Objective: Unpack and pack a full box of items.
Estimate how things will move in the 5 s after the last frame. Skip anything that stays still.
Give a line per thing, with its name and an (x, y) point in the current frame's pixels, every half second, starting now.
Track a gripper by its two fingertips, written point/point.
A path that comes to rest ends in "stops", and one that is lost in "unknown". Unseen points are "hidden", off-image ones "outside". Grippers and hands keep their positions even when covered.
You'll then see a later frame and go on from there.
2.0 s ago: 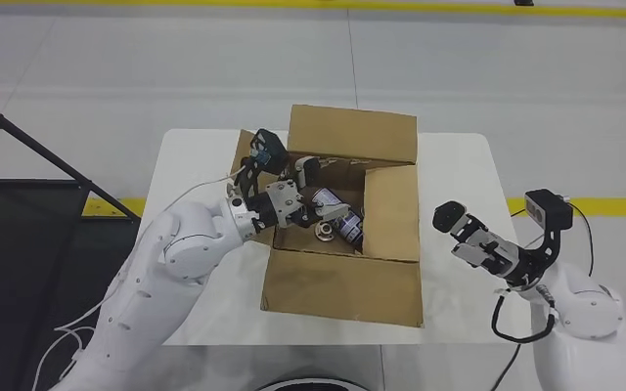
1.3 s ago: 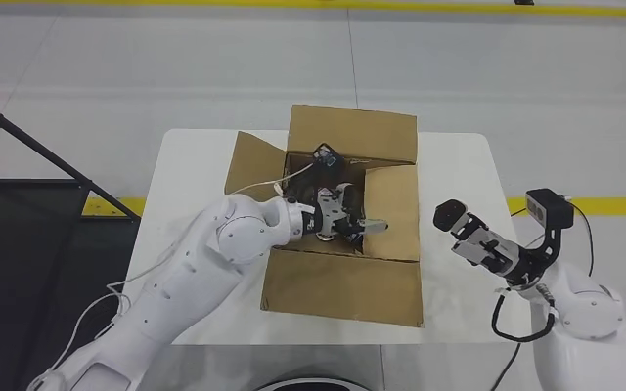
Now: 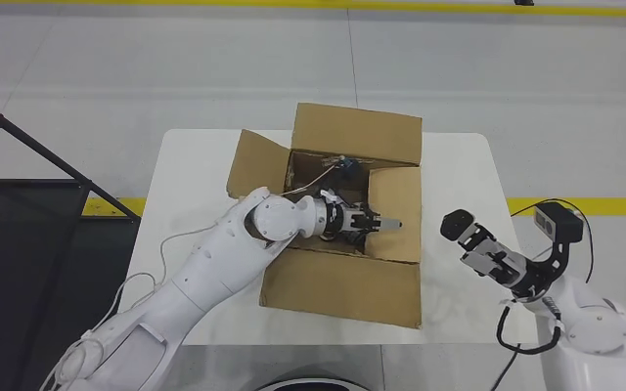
robot's left gripper: (365, 214)/(402, 225) (362, 217)/(399, 226) (367, 214)/(402, 222) (376, 201)/(408, 213) (414, 194)/(459, 216) (440, 202)/(487, 225) (442, 211)/(492, 234) (443, 212)/(495, 235) (445, 173)/(497, 204) (321, 147)/(357, 185) (227, 156)/(247, 178)
robot's right gripper: (466, 259)/(445, 215) (466, 259)/(445, 215) (471, 263)/(449, 218) (478, 269)/(454, 221) (503, 275)/(476, 225) (571, 285)/(540, 236) (579, 286)/(547, 239) (579, 286)/(547, 239) (568, 267)/(543, 226) (506, 249)/(513, 200) (454, 255)/(465, 201)

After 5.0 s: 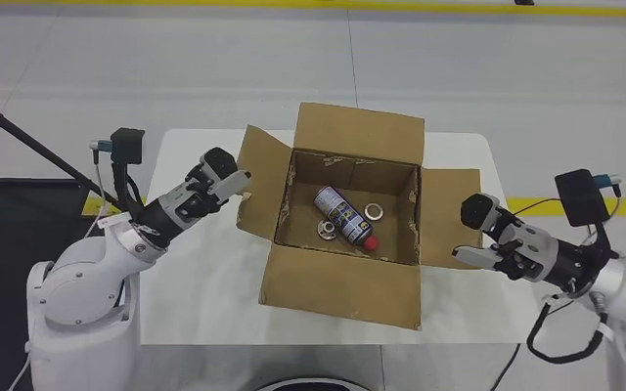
robot's left gripper: (227, 156)/(247, 178) (210, 143)/(230, 131) (216, 163)/(242, 144) (231, 165)/(257, 153) (245, 159)/(247, 159) (237, 165)/(237, 165) (230, 172)/(233, 170) (197, 168)/(210, 152) (190, 169)/(193, 157) stops
robot's right gripper: (454, 255)/(465, 201) (402, 262)/(437, 206) (391, 262)/(431, 207) (381, 259)/(423, 209) (375, 261)/(416, 212) (359, 252)/(406, 203) (326, 232)/(374, 190) (319, 233)/(365, 191) (307, 222)/(352, 188) (312, 220)/(354, 189) (316, 225)/(351, 199)

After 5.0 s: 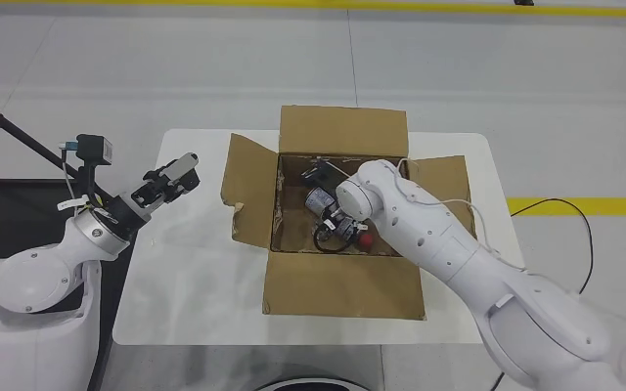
cardboard box: (343, 208) (343, 208) (343, 208) (343, 208) (343, 208) (343, 208) (343, 208) (340, 208) (331, 207) (322, 206) (319, 206)
spray can with red cap: (338, 217) (335, 215) (332, 208) (395, 170) (476, 155) (504, 169) (504, 183) (501, 190) (494, 197) (483, 208) (471, 219)
metal ring: hidden hidden hidden (365, 207) (365, 207) (365, 207) (365, 207) (363, 207) (354, 206) (346, 206) (344, 206)
metal flange: (321, 230) (321, 230) (321, 230) (321, 230) (321, 230) (321, 230) (321, 230) (318, 230) (310, 229) (303, 229) (300, 229)
robot's left gripper: (190, 169)/(193, 157) (190, 169)/(193, 157) (190, 169)/(193, 157) (190, 169)/(193, 157) (190, 169)/(193, 157) (199, 180)/(208, 161) (221, 173)/(238, 155) (232, 169)/(232, 169) (215, 167)/(216, 167) (204, 170)/(204, 169) (186, 173)/(204, 149)
robot's right gripper: (316, 225)/(351, 199) (321, 220)/(341, 204) (311, 223)/(329, 202) (359, 175)/(387, 155) (473, 146)/(506, 143) (485, 162)/(513, 163) (484, 180)/(513, 181) (482, 185)/(510, 186) (477, 192)/(505, 192) (465, 205)/(491, 206) (455, 216)/(479, 218)

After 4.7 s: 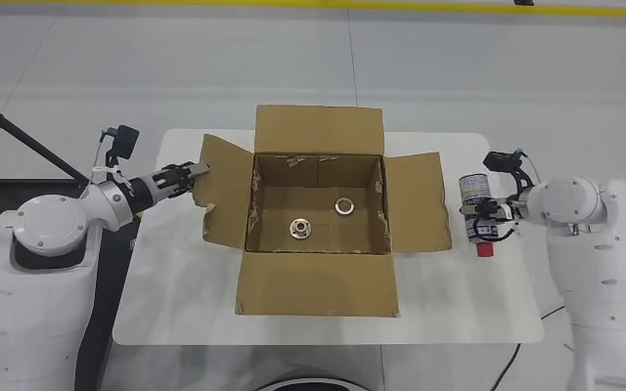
spray can with red cap: (478, 213) (467, 223) (462, 226) (462, 225) (462, 225) (462, 225) (462, 225) hidden hidden (462, 225) (462, 225)
metal ring: (344, 206) (344, 206) (344, 206) (344, 206) (344, 206) (344, 206) (344, 206) (344, 206) (345, 204) (345, 198) (344, 194)
robot's left gripper: (200, 173)/(210, 162) (184, 174)/(204, 148) (184, 174)/(204, 148) (184, 174)/(204, 148) (184, 174)/(204, 148) (184, 174)/(204, 148) (184, 174)/(204, 148) (185, 174)/(204, 148) (188, 165)/(201, 140) stops
robot's right gripper: (462, 209)/(487, 211) (451, 219)/(475, 221) (444, 224)/(468, 225) (441, 221)/(475, 223) (446, 202)/(499, 201) (405, 178)/(472, 152) (335, 195)/(377, 165) (328, 201)/(354, 183) (331, 203)/(351, 191) (337, 203)/(353, 195) (336, 205)/(350, 197)

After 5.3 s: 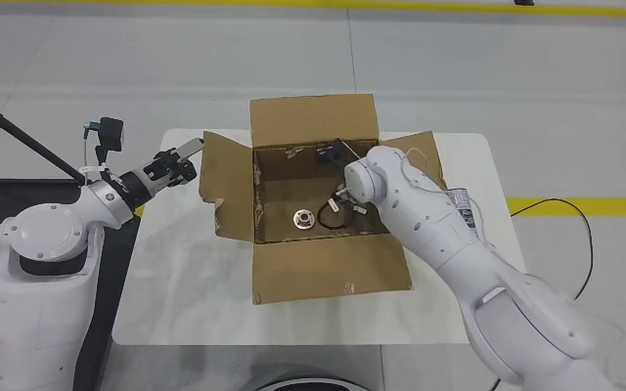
metal ring: (344, 194) (344, 194) (344, 194) (344, 194) (344, 194) (341, 195) (337, 196) (362, 188) (393, 177) (460, 175) (491, 200)
robot's right gripper: (333, 197)/(348, 190) (339, 191)/(353, 187) (342, 194)/(356, 191) (342, 193)/(358, 191) (337, 199)/(353, 195) (341, 204)/(347, 202) (339, 198)/(339, 198) (326, 191)/(326, 191) (348, 181)/(348, 180) (466, 171)/(467, 171) (499, 200)/(499, 200)

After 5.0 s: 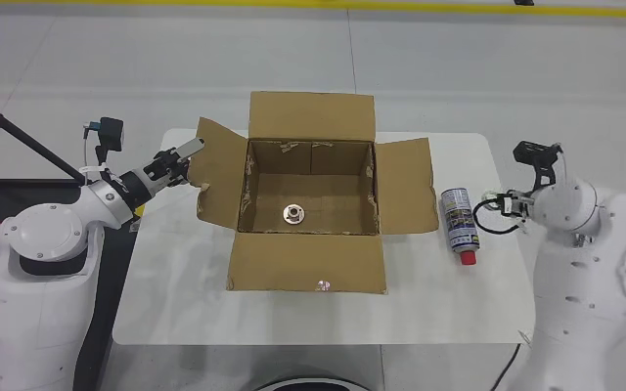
robot's right gripper: (499, 200)/(499, 200) (495, 201)/(496, 201) (493, 208)/(494, 208) (482, 204)/(504, 212) (462, 156)/(522, 165) (356, 152)/(423, 125) (282, 201)/(333, 168) (274, 210)/(316, 187) (279, 215)/(304, 201) (281, 216)/(299, 206) (289, 212)/(295, 209)

